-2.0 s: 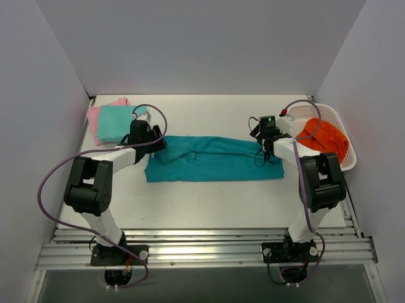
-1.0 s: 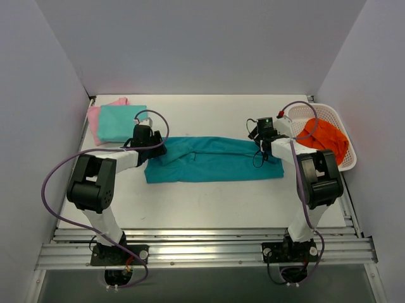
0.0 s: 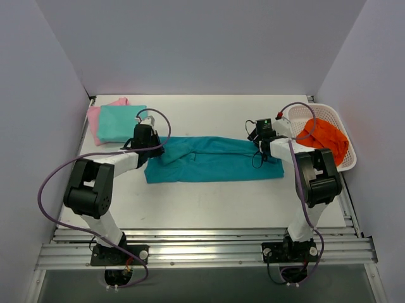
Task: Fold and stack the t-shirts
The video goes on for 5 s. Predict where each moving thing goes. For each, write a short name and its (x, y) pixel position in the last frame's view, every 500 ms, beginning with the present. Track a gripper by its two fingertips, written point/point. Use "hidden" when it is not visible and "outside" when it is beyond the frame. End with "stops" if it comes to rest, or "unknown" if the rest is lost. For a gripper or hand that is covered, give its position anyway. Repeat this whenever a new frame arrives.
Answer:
left gripper: (162, 151)/(157, 155) (169, 154)/(166, 156) (179, 155)/(176, 157) (186, 167)/(184, 170) (186, 175)/(186, 180) (182, 167)/(174, 171) (196, 150)/(160, 143) (185, 141)/(152, 136) (182, 138)/(149, 135) (175, 142)/(147, 142) (167, 147)/(147, 150)
right gripper: (249, 138)/(259, 146) (247, 142)/(257, 144) (244, 149)/(256, 133) (244, 151)/(257, 135) (243, 155)/(257, 137) (232, 157)/(242, 138) (203, 156)/(206, 135) (195, 158)/(196, 141) (190, 157)/(190, 142) (189, 157)/(188, 147) (189, 157)/(187, 152)

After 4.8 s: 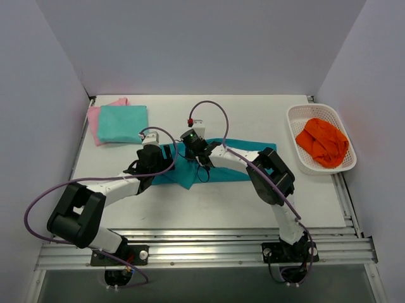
dark teal t-shirt: (211, 162) (211, 162) (212, 161) (212, 160) (213, 158) (213, 157) (214, 156) (214, 155) stops
left gripper: (168, 146)/(144, 150) (165, 147)/(149, 150) (165, 149)/(156, 150) (165, 147)/(158, 148) (164, 145)/(159, 146) (162, 142)/(158, 142) (160, 140)/(157, 140) (161, 139)/(157, 140) (162, 140)/(158, 140) (164, 137)/(160, 138) (167, 134)/(164, 133)
right gripper: (189, 157)/(187, 151) (189, 158)/(187, 153) (191, 157)/(189, 153) (192, 156)/(190, 152) (194, 155)/(192, 151) (195, 153)/(193, 149) (196, 152)/(194, 148) (197, 151)/(195, 147) stops

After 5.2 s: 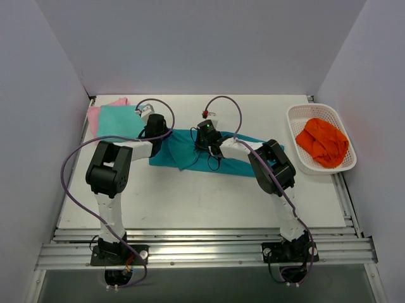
dark teal t-shirt: (213, 151) (211, 150) (211, 150) (216, 152) (219, 153) (219, 153) (219, 151) (218, 141) (210, 135) (206, 135) (205, 134)
left gripper: (169, 131)/(166, 131) (164, 124)/(161, 124) (162, 123)/(155, 116) (166, 131)/(151, 115) (171, 151)/(153, 137) (175, 158)/(160, 146) (175, 158)/(167, 150) (170, 127)/(168, 124) (170, 99)/(163, 92) (166, 112)/(148, 95) (209, 182)/(194, 166)
right gripper: (198, 148)/(196, 145) (197, 148)/(195, 145) (191, 148)/(193, 129) (200, 144)/(202, 125) (212, 135)/(216, 116) (227, 127)/(234, 107) (235, 124)/(245, 104) (239, 124)/(250, 104) (240, 127)/(251, 107) (242, 134)/(254, 115) (250, 149)/(264, 131)

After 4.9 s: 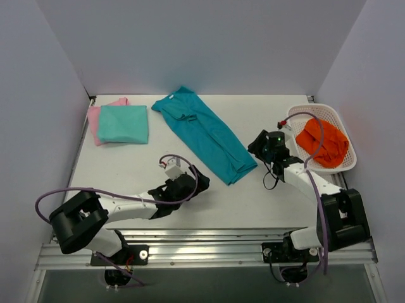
dark teal t-shirt: (205, 134) (205, 134) (205, 134) (203, 134) (185, 141) (180, 146) (178, 147) (178, 147) (179, 149) (182, 157) (180, 150)
left gripper: (208, 182)/(193, 166) (219, 177)/(206, 165) (230, 172)/(219, 164) (223, 176)/(220, 173) (186, 186)/(184, 183) (175, 194)/(173, 191) (172, 197)/(170, 194) (171, 195)/(169, 192) (171, 197)/(169, 194) (173, 200)/(172, 197) (170, 183)/(168, 180)
right gripper: (249, 149)/(264, 131) (253, 151)/(269, 133) (256, 152)/(273, 134) (255, 154)/(273, 136) (225, 180)/(239, 163) (201, 199)/(211, 182) (198, 197)/(210, 181) (198, 196)/(208, 183) (198, 196)/(202, 192) (203, 205)/(205, 201) (194, 186)/(197, 182)

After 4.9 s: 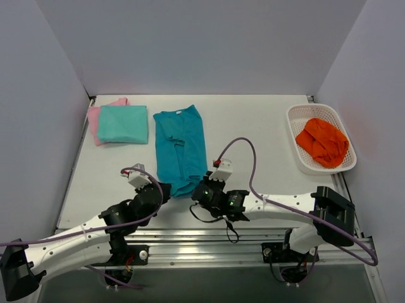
dark teal t-shirt: (180, 151) (179, 146) (179, 144) (179, 143) (179, 143) (178, 143) (177, 140) (177, 133) (178, 127) stops
left gripper: (171, 187)/(169, 184) (167, 166)/(165, 163) (170, 153)/(165, 148) (165, 134)/(151, 118) (156, 137)/(139, 122) (153, 140)/(136, 124) (154, 141)/(136, 125) (155, 143)/(138, 127) (158, 145)/(141, 129) (166, 151)/(150, 136) (174, 156)/(161, 146)
right gripper: (195, 191)/(198, 187) (188, 162)/(191, 158) (189, 145)/(192, 140) (192, 148)/(197, 131) (186, 152)/(189, 140) (181, 158)/(183, 152) (180, 150)/(182, 146) (184, 136)/(186, 132) (176, 112)/(186, 98) (198, 124)/(212, 110) (214, 136)/(230, 122)

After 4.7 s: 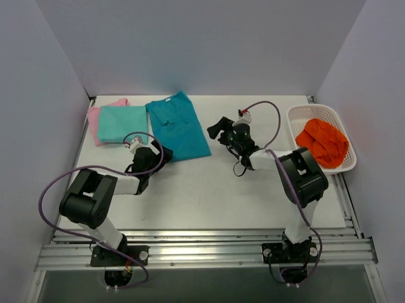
dark teal t-shirt: (178, 128) (178, 128) (177, 130) (176, 138) (176, 148) (185, 154) (196, 159) (200, 160) (201, 154) (201, 149) (199, 141)
left gripper: (172, 154)/(155, 141) (176, 157)/(166, 150) (178, 162)/(174, 159) (175, 170)/(172, 167) (173, 181)/(171, 177) (174, 186)/(172, 183) (176, 187)/(174, 184) (180, 177)/(178, 174) (183, 162)/(181, 160) (185, 148)/(184, 146) (194, 124)/(192, 121)
right gripper: (209, 132)/(224, 118) (219, 140)/(235, 127) (226, 149)/(242, 136) (216, 163)/(233, 150) (197, 179)/(217, 168) (202, 189)/(214, 183) (207, 196)/(211, 194) (211, 191)/(214, 189) (211, 176)/(214, 173) (209, 159)/(212, 156) (213, 134)/(216, 131)

